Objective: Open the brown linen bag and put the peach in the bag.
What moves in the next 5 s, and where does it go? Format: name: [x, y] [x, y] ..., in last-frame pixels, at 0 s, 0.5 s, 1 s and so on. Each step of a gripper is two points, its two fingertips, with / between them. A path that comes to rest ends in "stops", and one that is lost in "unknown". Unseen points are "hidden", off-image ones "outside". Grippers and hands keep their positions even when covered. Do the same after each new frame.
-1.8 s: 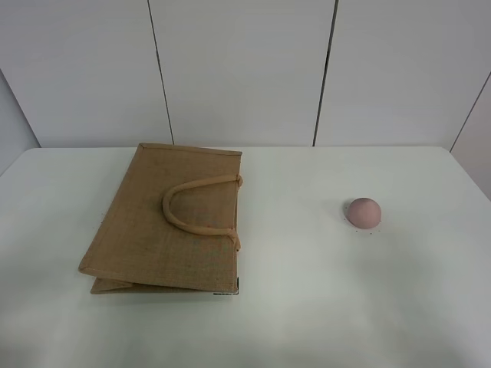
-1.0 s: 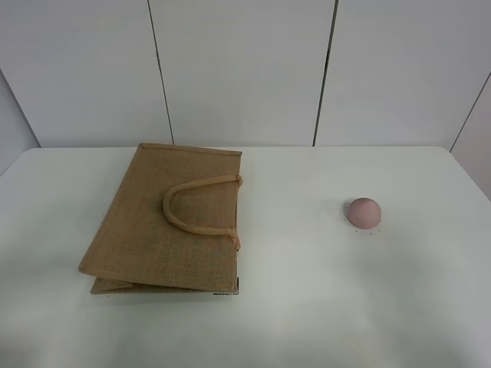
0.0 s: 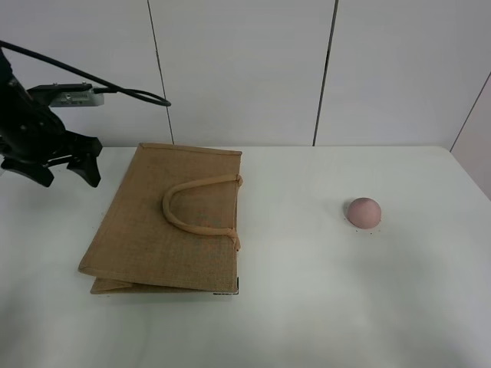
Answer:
brown linen bag: [170, 221] [170, 221] [170, 221] [170, 223] [170, 224] [170, 222] [171, 213] [175, 198] [177, 196] stops
left gripper: [48, 186]/[95, 187] [106, 181]/[149, 182] [144, 189]/[182, 191] [148, 208]/[184, 211] [160, 215]/[179, 217] [162, 185]/[168, 186] [152, 109]/[159, 111] [138, 59]/[146, 61] [135, 51]/[143, 54] stops
right gripper: outside outside outside outside outside outside outside outside outside [369, 189]/[420, 185] [344, 204]/[389, 200]

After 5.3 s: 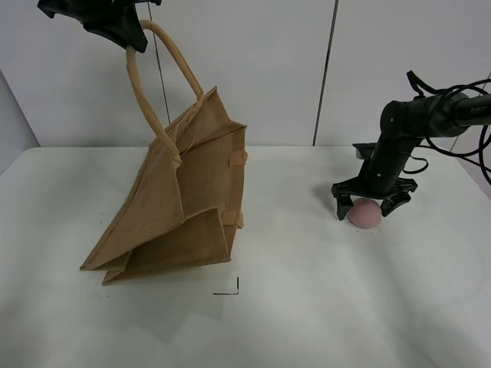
pink peach: [364, 213] [362, 197] [350, 129] [277, 105] [210, 155] [191, 174] [176, 198] stops
left gripper: [135, 51]/[143, 53] [135, 51]/[143, 53] [134, 49]/[142, 51] [128, 38]/[136, 40] stops
right gripper: [341, 220]/[384, 216] [357, 205]/[374, 196] [345, 139]/[366, 128] [270, 115]/[293, 105] [203, 161]/[223, 153] [185, 177]/[213, 166] [201, 172]/[243, 156] [258, 155]/[300, 143] [333, 140]/[376, 135] [379, 162]/[429, 159] [418, 217]/[481, 211]

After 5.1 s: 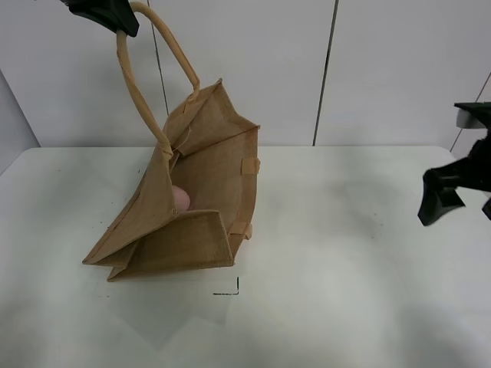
brown linen bag: [186, 192] [186, 192] [186, 192] [186, 192] [187, 195] [195, 214] [195, 218] stops
left gripper: [127, 35]/[135, 37] [127, 35]/[135, 37] [127, 35]/[135, 37] [127, 36]/[135, 37] [131, 52]/[140, 54] [156, 134]/[166, 135] [160, 158]/[185, 160] [140, 170]/[174, 171] [90, 165]/[128, 165] [39, 161]/[85, 159] [1, 157]/[52, 154]
right gripper: [424, 225]/[489, 219] [462, 299]/[489, 300] outside outside outside outside outside outside outside outside outside

